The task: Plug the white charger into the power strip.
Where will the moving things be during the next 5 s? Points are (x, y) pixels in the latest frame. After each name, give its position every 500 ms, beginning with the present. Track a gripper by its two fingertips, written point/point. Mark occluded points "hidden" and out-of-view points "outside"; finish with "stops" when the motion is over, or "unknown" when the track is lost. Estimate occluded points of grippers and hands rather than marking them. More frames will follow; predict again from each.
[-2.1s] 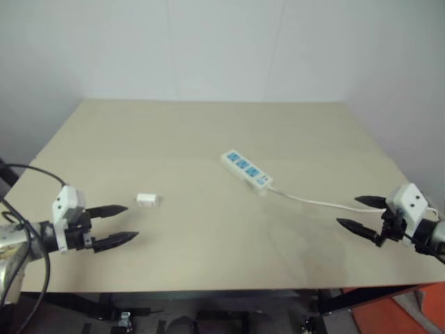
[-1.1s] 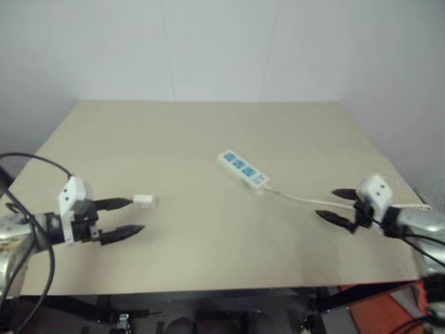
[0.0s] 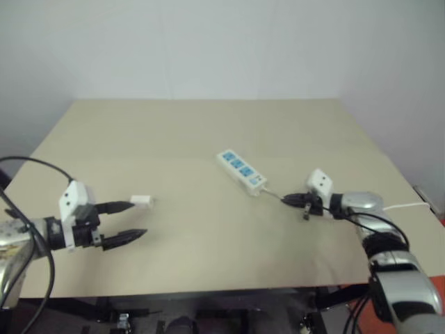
white charger: (145, 200) (145, 200) (145, 200) (145, 200) (145, 200) (145, 200) (145, 200) (145, 200) (145, 200) (145, 200) (166, 185)
white and blue power strip: (241, 172) (248, 189) (249, 198) (249, 197) (248, 196) (246, 196) (241, 193) (241, 193) (241, 193) (241, 193) (235, 197)
left gripper: (136, 205)/(147, 230) (138, 201)/(149, 227) (141, 199)/(151, 225) (142, 199)/(153, 225) (144, 200)/(154, 225) (145, 193)/(156, 218) (148, 173)/(148, 200) (156, 186)/(149, 210) (157, 193)/(147, 215) (153, 200)/(148, 210) (175, 180)/(172, 191)
right gripper: (283, 197)/(281, 200) (289, 206)/(279, 220) (287, 208)/(271, 228) (280, 206)/(262, 222) (274, 203)/(252, 216) (272, 204)/(251, 216) (267, 201)/(248, 214) (267, 201)/(247, 213) (267, 201)/(248, 213) (267, 201)/(248, 213) (262, 200)/(245, 215)

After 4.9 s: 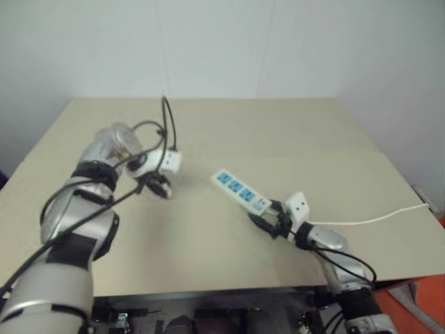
white charger: (163, 189) (181, 169) (195, 208) (204, 213) (207, 215) (211, 216) (211, 219) (210, 220) (210, 222) stops
white and blue power strip: (241, 193) (211, 209) (201, 231) (200, 230) stops
left gripper: (171, 186)/(168, 198) (188, 155)/(191, 164) (204, 196)/(204, 205) (213, 201)/(214, 212) (216, 204)/(217, 214) (220, 206)/(220, 216) (220, 208)/(220, 219) (219, 210)/(219, 221) (218, 212)/(219, 224) stops
right gripper: (267, 200)/(248, 213) (241, 202)/(234, 225) (228, 215)/(228, 242) (228, 214)/(227, 241) (227, 214)/(226, 240) stops

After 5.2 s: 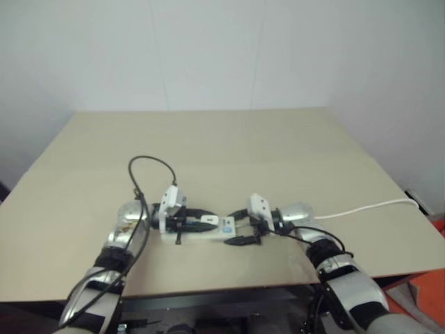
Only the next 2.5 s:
white charger: (209, 224) (208, 225) (212, 222) (218, 218) stops
white and blue power strip: (197, 229) (197, 228) (201, 225) (207, 222) stops
left gripper: (216, 214)/(218, 226) (197, 217)/(198, 240) (168, 209)/(169, 233) (138, 201)/(142, 226) (126, 203)/(133, 228) (131, 199)/(139, 222)
right gripper: (226, 216)/(223, 242) (225, 216)/(222, 242) (240, 212)/(238, 238) (278, 208)/(277, 236) (323, 209)/(319, 239) (329, 210)/(323, 239)

